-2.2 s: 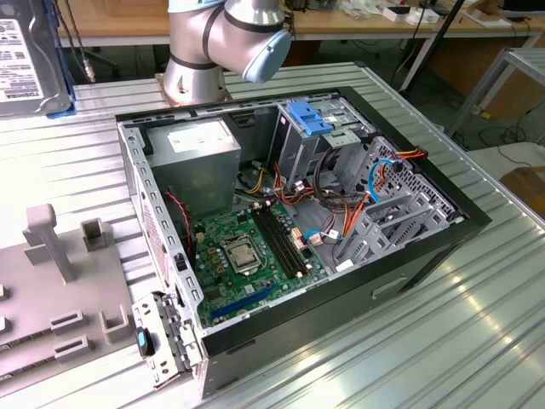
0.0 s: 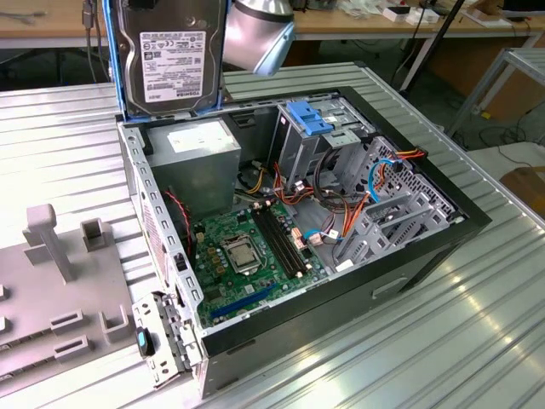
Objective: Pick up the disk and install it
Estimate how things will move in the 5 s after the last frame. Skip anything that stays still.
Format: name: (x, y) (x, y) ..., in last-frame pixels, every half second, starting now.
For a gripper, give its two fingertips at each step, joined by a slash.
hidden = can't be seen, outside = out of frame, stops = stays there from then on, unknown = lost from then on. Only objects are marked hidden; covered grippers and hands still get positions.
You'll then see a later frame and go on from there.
hard disk in blue caddy: (168, 46) (184, 49) (201, 51) (215, 55) (229, 58) (243, 62) (257, 66) (278, 73) (290, 78) (290, 78) (296, 81)
gripper: outside/(140, 8) (159, 1)/(169, 15) (174, 5)/(183, 18) (178, 7)/(187, 21) (190, 11)/(198, 24) (209, 20)/(218, 34) (234, 22)/(244, 36) (256, 34)/(267, 49) (266, 37)/(278, 52) stops

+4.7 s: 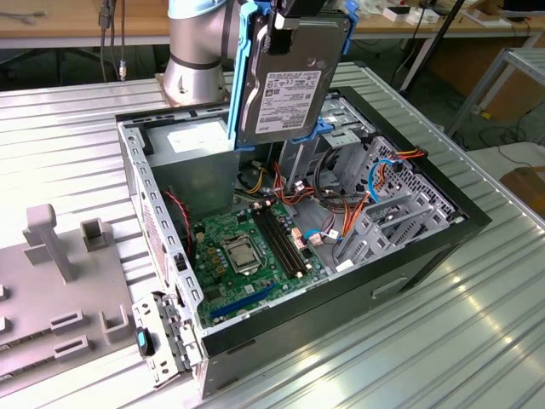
hard disk in blue caddy: (290, 78) (299, 82) (308, 86) (317, 90) (330, 94) (349, 101) (371, 108) (394, 115) (405, 121) (414, 126) (414, 127)
gripper: (266, 37)/(278, 52) (266, 37)/(278, 52) (273, 43)/(286, 59) (288, 51)/(301, 67) (315, 54)/(329, 70) (335, 61)/(350, 77) (355, 71)/(371, 87) (384, 76)/(400, 92) (411, 85)/(428, 100) (412, 90)/(429, 106) (412, 91)/(429, 106)

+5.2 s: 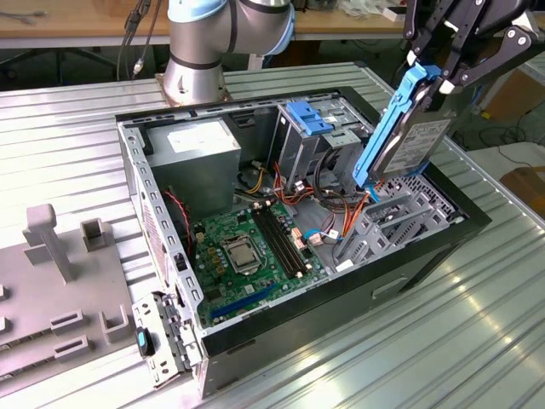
hard disk in blue caddy: (414, 128) (415, 129) (416, 133) (421, 139) (424, 145) (425, 151) (425, 157) (425, 163) (425, 168) (423, 171) (422, 174)
gripper: (413, 91)/(429, 106) (413, 91)/(429, 106) (414, 96)/(431, 111) (419, 100)/(436, 115) (425, 107)/(442, 122) (426, 116)/(443, 131) (431, 121)/(448, 136) (430, 132)/(447, 148) (427, 137)/(444, 152) (425, 140)/(442, 156) (423, 143)/(440, 159)

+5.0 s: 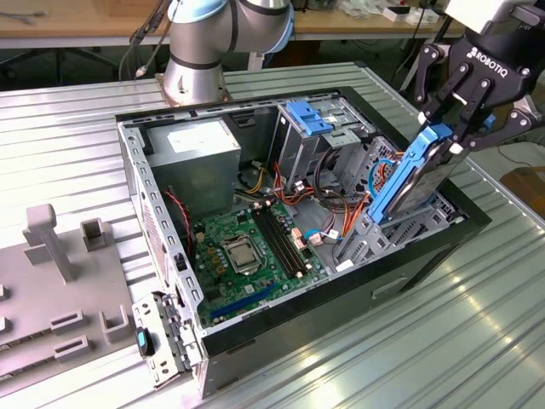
hard disk in blue caddy: (422, 174) (418, 179) (414, 184) (410, 189) (407, 195) (404, 198) (404, 198) (403, 199) (387, 223) (384, 228) (382, 230)
gripper: (423, 143)/(440, 159) (420, 149)/(436, 164) (416, 154)/(432, 170) (412, 160)/(427, 176) (408, 166)/(423, 181) (403, 173)/(418, 188) (403, 173)/(417, 189) (402, 174)/(417, 189) (400, 173)/(418, 192) stops

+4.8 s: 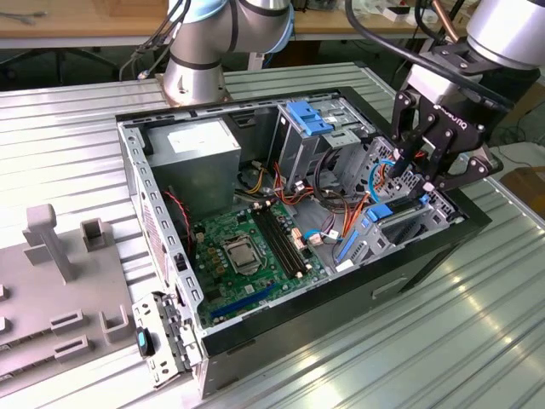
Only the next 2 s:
gripper: (399, 175)/(417, 194) (401, 178)/(415, 192) (407, 185)/(407, 186) stops

